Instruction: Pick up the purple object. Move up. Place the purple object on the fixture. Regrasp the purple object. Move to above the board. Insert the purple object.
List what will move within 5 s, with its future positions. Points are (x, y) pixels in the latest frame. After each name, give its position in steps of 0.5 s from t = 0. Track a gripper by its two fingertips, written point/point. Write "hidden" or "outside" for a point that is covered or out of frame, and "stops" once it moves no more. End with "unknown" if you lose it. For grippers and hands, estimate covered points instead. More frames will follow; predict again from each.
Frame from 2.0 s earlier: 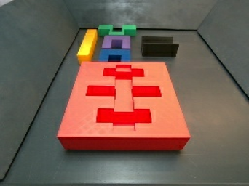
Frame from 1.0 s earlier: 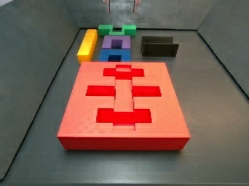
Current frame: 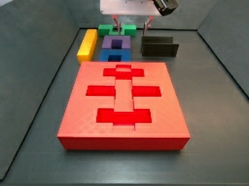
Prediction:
purple U-shaped block: (116, 45) (116, 45) (116, 45) (117, 45) (118, 45) (119, 45) (119, 45) (118, 38) (122, 31) (133, 27) (147, 25)
gripper: (144, 35)/(120, 34) (145, 43)/(122, 43) (142, 47)/(120, 46) (141, 51)/(118, 50) (134, 52)/(124, 51) (134, 52)/(124, 52) (133, 52)/(123, 52) (133, 51)/(123, 50) (133, 40)/(122, 40) (150, 31)/(139, 32) (165, 24)/(153, 26)

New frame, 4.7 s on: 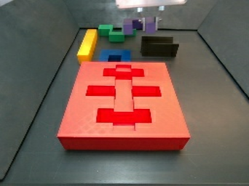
purple U-shaped block: (139, 26) (152, 24) (162, 26) (166, 33) (166, 37) stops
gripper: (155, 29)/(144, 30) (170, 23)/(158, 24) (182, 22)/(169, 24) (185, 32)/(173, 33) (187, 36)/(175, 37) (196, 34)/(170, 37) (203, 18)/(175, 19) (209, 22)/(180, 22) (212, 23)/(182, 22) (206, 19)/(178, 19) (198, 20)/(170, 19)

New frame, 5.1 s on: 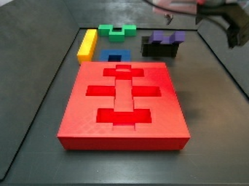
gripper: (196, 21)/(168, 21) (191, 30)/(164, 30) (191, 34)/(164, 34) (189, 37)/(164, 37) (189, 37)/(164, 36) (201, 25)/(174, 27) (207, 28)/(179, 32) (208, 25)/(180, 27) (202, 29)/(175, 28) (195, 35)/(170, 32) (195, 37)/(170, 37)

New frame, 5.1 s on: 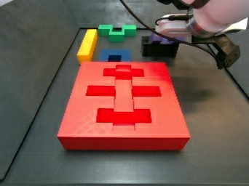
purple U-shaped block: (167, 38) (167, 38) (168, 38) (169, 35) (173, 21) (176, 6) hidden hidden hidden hidden (121, 5)
gripper: (194, 38)/(169, 38) (193, 38)/(169, 39) (186, 37)/(174, 37) (187, 36)/(175, 36) (187, 35)/(175, 36) (197, 9)/(184, 10) outside outside outside outside outside

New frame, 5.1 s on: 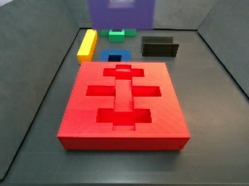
purple U-shaped block: (121, 5) (133, 35) (144, 65) (145, 79) (148, 84) (146, 84) (132, 89) (128, 92) (127, 95) (123, 98) (124, 98)
gripper: outside (173, 8)/(146, 12) (179, 44)/(153, 49) (181, 67)/(156, 72) (182, 69)/(157, 73) (182, 71)/(156, 73) (165, 80)/(140, 81) (164, 82)/(140, 83) (161, 86)/(137, 87) (157, 89)/(133, 89) (158, 89)/(134, 90)

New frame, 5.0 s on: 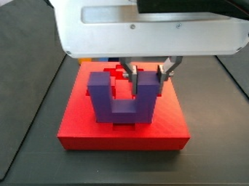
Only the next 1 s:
purple U-shaped block: (124, 98) (125, 98) (125, 108)
gripper: (158, 89)/(134, 90) (158, 89)/(135, 89) (155, 101)/(134, 101)

